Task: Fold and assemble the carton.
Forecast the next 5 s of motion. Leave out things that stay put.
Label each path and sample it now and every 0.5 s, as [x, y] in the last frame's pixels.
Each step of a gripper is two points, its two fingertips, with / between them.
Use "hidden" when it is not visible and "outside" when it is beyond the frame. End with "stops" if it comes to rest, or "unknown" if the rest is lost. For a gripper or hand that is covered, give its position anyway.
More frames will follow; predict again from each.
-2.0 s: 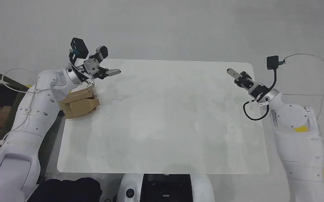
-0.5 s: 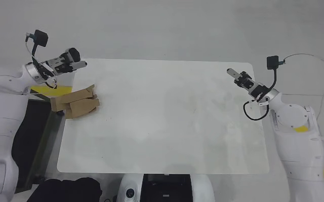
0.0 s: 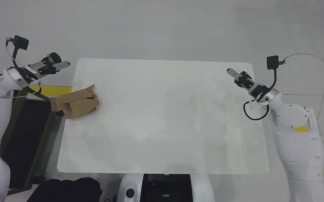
brown cardboard carton: [77, 102] [77, 102] [77, 102] [77, 102] [77, 102] [77, 102] [76, 102] [76, 100] [84, 91] [100, 84] [121, 84]
robot's left gripper: [60, 57]/[69, 64] [60, 57]/[69, 64] [58, 60]/[68, 65] [40, 78]/[53, 80] [38, 101]/[55, 97] [39, 108]/[58, 99] [46, 108]/[59, 102] [55, 102]/[55, 102] [53, 84]/[53, 84] [77, 72]/[77, 72] [104, 70]/[104, 70]

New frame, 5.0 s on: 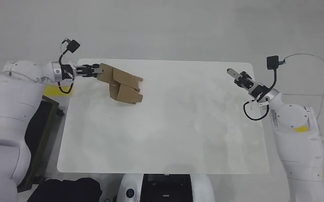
brown cardboard carton: [121, 84] [137, 84] [154, 80] [160, 82] [165, 84] [168, 84] [173, 81] [181, 77] [180, 73] [179, 73] [177, 71]
robot's left gripper: [104, 70]/[104, 70] [123, 70]/[124, 70] [136, 65]/[137, 65] [145, 69]/[145, 69] [146, 70]/[146, 70] [146, 70]/[146, 70] [150, 66]/[151, 66] [159, 62]/[159, 62] [155, 56]/[155, 56] [151, 55]/[151, 55] [148, 54]/[148, 54]
robot's right gripper: [228, 70]/[236, 74] [228, 70]/[236, 74] [228, 70]/[236, 74] [228, 70]/[236, 74] [228, 70]/[236, 74] [228, 70]/[236, 74] [213, 83]/[217, 83] [198, 91]/[196, 89] [198, 91]/[189, 90] [195, 86]/[190, 87] [193, 86]/[193, 86]

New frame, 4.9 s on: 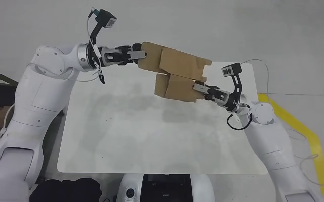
brown cardboard carton: [176, 72] [178, 69] [178, 64] [180, 60] [182, 57] [185, 56] [174, 58] [168, 60] [165, 56] [164, 74] [165, 109]
robot's left gripper: [148, 54]/[148, 54] [141, 47]/[134, 49] [131, 55]/[126, 57] [139, 67]/[135, 71] [139, 67]/[135, 71] [139, 69]/[137, 71] [155, 82]/[158, 82] [157, 75]/[159, 71] [157, 68]/[157, 68] [153, 81]/[153, 81] [152, 110]/[153, 110]
robot's right gripper: [193, 86]/[192, 86] [195, 83]/[195, 83] [194, 77]/[194, 77] [193, 72]/[193, 72] [193, 72]/[193, 72] [193, 70]/[193, 70] [178, 74]/[178, 74] [174, 76]/[174, 76] [177, 70]/[177, 76] [200, 69]/[198, 81] [181, 98]/[182, 100]

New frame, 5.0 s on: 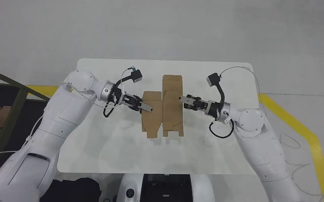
brown cardboard carton: [165, 109] [164, 108] [165, 113] [165, 113] [169, 99] [173, 88] [174, 82] [173, 81] [172, 81] [167, 89] [159, 102]
robot's left gripper: [152, 110]/[153, 110] [152, 109]/[152, 109] [154, 114]/[154, 114] [153, 113]/[153, 113] [148, 95]/[148, 91] [148, 91]/[145, 84] [153, 87]/[148, 78] [155, 85]/[150, 76] [157, 79]/[155, 76] [154, 76]/[154, 76] [144, 94]/[144, 94]
robot's right gripper: [181, 98]/[182, 100] [180, 100]/[182, 100] [178, 103]/[178, 103] [175, 103]/[174, 103] [178, 95]/[178, 95] [185, 85]/[185, 85] [187, 82]/[187, 82] [184, 82]/[184, 82] [184, 81]/[184, 82] [188, 80]/[186, 83] [201, 98]/[191, 100]

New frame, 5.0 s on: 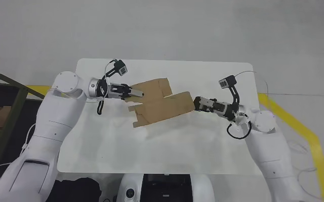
brown cardboard carton: [158, 103] [162, 114] [164, 114] [164, 113] [164, 113] [164, 112] [164, 111] stops
robot's left gripper: [144, 95]/[144, 95] [148, 104]/[148, 104] [151, 104]/[151, 104] [152, 104]/[152, 104] [152, 104]/[152, 104] [152, 104]/[152, 104] [151, 104]/[151, 103] [144, 104]/[141, 99] [144, 103]/[141, 100] [144, 102]/[142, 102] [144, 99]/[145, 93]
robot's right gripper: [201, 100]/[191, 102] [195, 111]/[185, 113] [191, 113]/[179, 116] [187, 116]/[177, 117] [180, 117]/[176, 118] [176, 118]/[176, 118] [176, 117]/[176, 117] [176, 116]/[176, 116] stops

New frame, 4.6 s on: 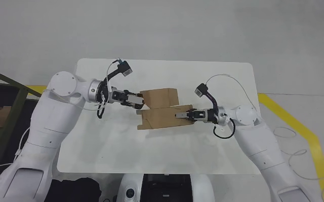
robot's left gripper: [144, 102]/[143, 101] [144, 99]/[145, 92] [145, 97]/[145, 87] [148, 95]/[149, 92] [148, 96]/[149, 95] [149, 95]/[149, 95] [150, 99]/[150, 99] [154, 104]/[154, 104] [157, 105]/[157, 105] stops
robot's right gripper: [175, 115]/[175, 115] [175, 115]/[175, 115] [174, 115]/[174, 115] [174, 115]/[174, 115] [175, 113]/[175, 113] [174, 114]/[175, 114] [192, 103]/[190, 101] [181, 112]/[174, 108] [174, 111]/[167, 110] [169, 107]/[166, 107] [167, 107]/[167, 107]

